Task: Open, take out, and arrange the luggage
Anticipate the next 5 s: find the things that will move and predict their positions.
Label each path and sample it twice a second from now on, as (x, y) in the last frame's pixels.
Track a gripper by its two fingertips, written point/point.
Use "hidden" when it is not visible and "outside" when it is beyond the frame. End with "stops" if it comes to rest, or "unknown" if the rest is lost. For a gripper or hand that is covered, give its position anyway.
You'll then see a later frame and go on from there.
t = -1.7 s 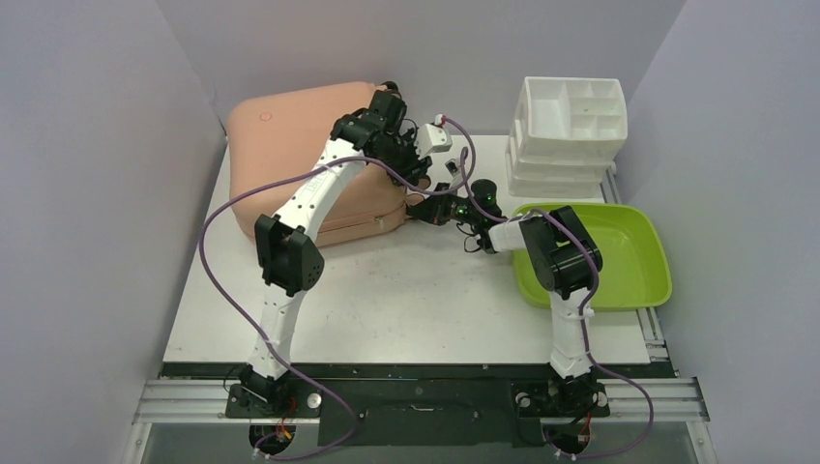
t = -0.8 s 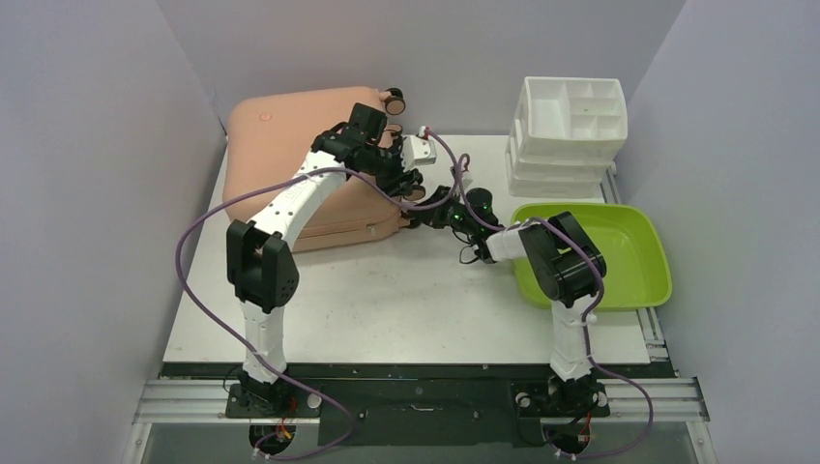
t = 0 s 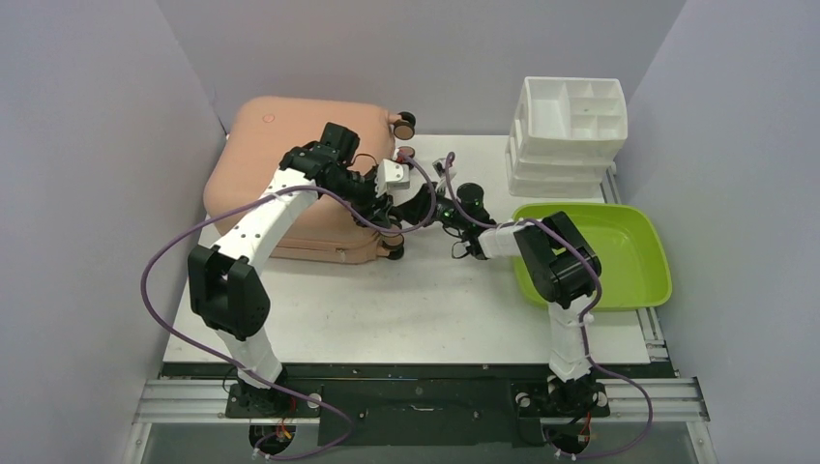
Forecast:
left gripper: (379, 227)/(391, 218) (378, 229)/(389, 220) (376, 232)/(387, 222) (375, 235)/(386, 224) (374, 237)/(384, 226) (372, 240)/(382, 228) (371, 242)/(381, 230) (369, 245)/(379, 232) (368, 248)/(377, 234) stops
right gripper: (391, 213)/(393, 208) (390, 214)/(392, 209) (388, 215)/(391, 210) (387, 217)/(390, 211) (386, 218)/(388, 212) (384, 219)/(387, 213) (383, 221)/(386, 214) (382, 222)/(384, 215) stops

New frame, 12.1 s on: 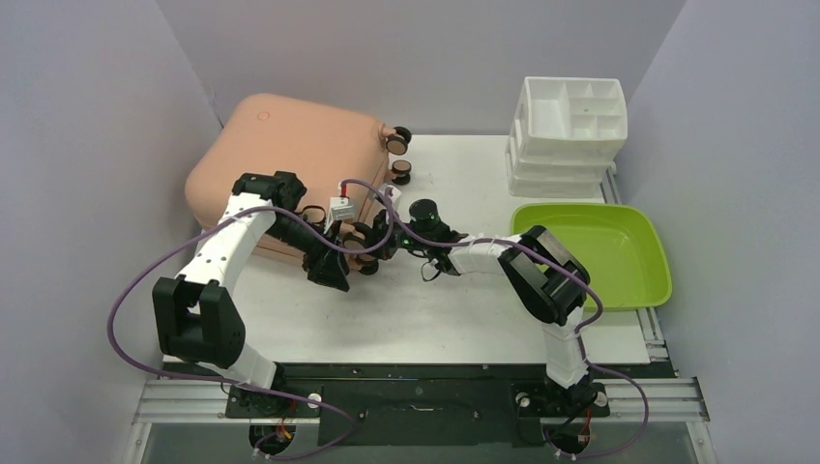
left gripper: (345, 290)/(350, 265) (346, 269)/(358, 250) (348, 248)/(366, 236) (355, 240)/(372, 230) (362, 235)/(377, 227) (363, 233)/(377, 226) (362, 234)/(377, 226) (359, 238)/(376, 229) (357, 240)/(374, 231) (355, 243)/(372, 234) (353, 246)/(369, 236)
right gripper: (360, 245)/(363, 233) (367, 241)/(370, 230) (374, 236)/(377, 226) (376, 234)/(379, 224) (378, 233)/(380, 222) (379, 228)/(380, 217) (387, 221)/(388, 212) (421, 213)/(427, 214) (426, 214)/(433, 216) (421, 218)/(428, 219) (417, 221)/(423, 222)

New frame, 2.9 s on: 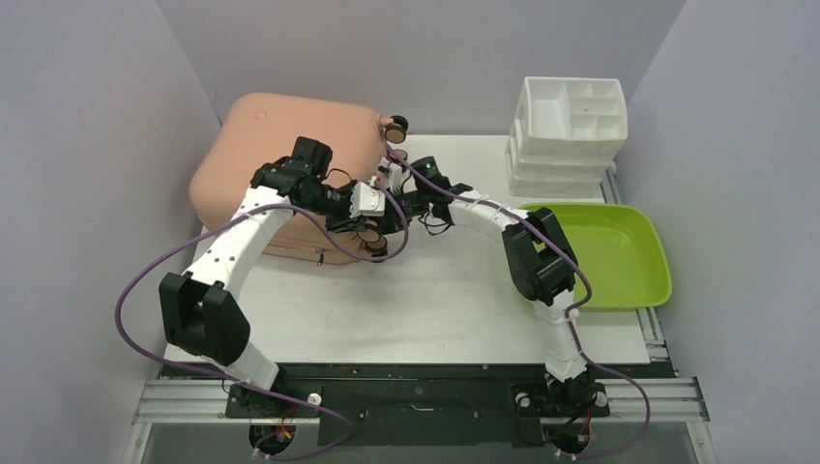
left gripper: (363, 233)/(377, 226) (360, 237)/(376, 228) (358, 240)/(374, 231) (355, 243)/(372, 233) (353, 245)/(370, 235) (351, 248)/(368, 238) (348, 251)/(365, 240) (346, 254)/(363, 242) (344, 256)/(361, 245) (342, 259)/(359, 247) (339, 262)/(357, 249)
right gripper: (379, 223)/(379, 211) (413, 215)/(418, 213) (427, 213)/(434, 215) (422, 217)/(429, 218) (418, 221)/(424, 221) (413, 224)/(419, 224) (409, 228)/(414, 226) (404, 231)/(409, 229) (400, 235)/(404, 232) (395, 239)/(399, 235) (391, 242)/(394, 237)

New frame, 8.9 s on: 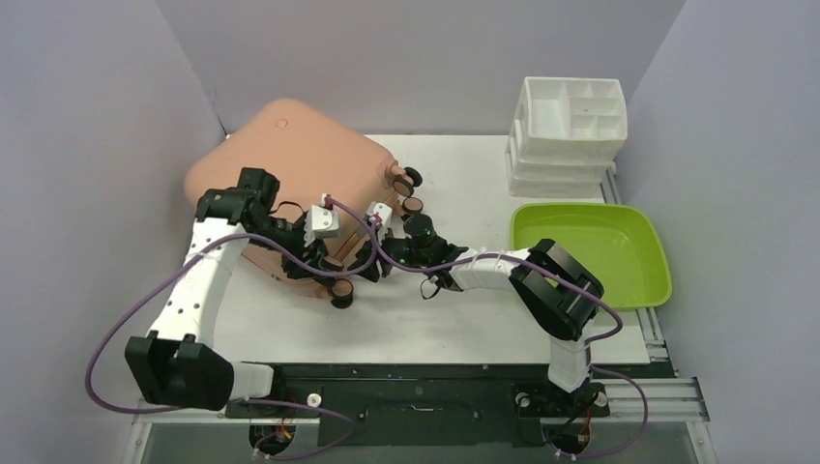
left gripper: (322, 283)/(340, 268) (297, 289)/(318, 268) (282, 300)/(297, 271) (282, 305)/(297, 276) (285, 310)/(301, 282) (310, 283)/(318, 251) (345, 242)/(339, 206) (347, 238)/(340, 201) (323, 262)/(325, 228) (299, 285)/(310, 255) (278, 289)/(290, 258)
right gripper: (355, 270)/(355, 259) (334, 283)/(336, 272) (333, 289)/(336, 277) (345, 277)/(346, 265) (359, 262)/(358, 249) (370, 253)/(371, 243) (381, 246)/(384, 240) (387, 236)/(392, 233) (388, 221)/(396, 224) (390, 207)/(401, 214) (391, 196)/(404, 206)

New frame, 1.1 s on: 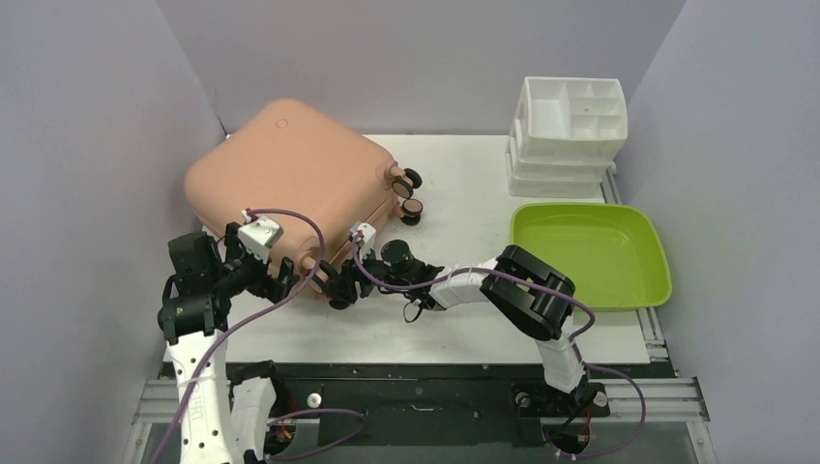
left gripper: (279, 301)/(293, 272) (282, 306)/(298, 277) (285, 311)/(302, 282) (315, 277)/(321, 245) (350, 236)/(342, 199) (343, 241)/(338, 205) (319, 265)/(323, 232) (295, 289)/(308, 259) (276, 283)/(286, 252) (261, 246)/(259, 209) (252, 224)/(242, 183)
right gripper: (333, 290)/(336, 278) (347, 275)/(348, 263) (361, 260)/(360, 247) (372, 252)/(373, 242) (382, 245)/(386, 239) (387, 233)/(393, 232) (388, 219)/(397, 222) (390, 205)/(401, 213) (391, 195)/(404, 206) (391, 191)/(404, 201) (391, 188)/(404, 199)

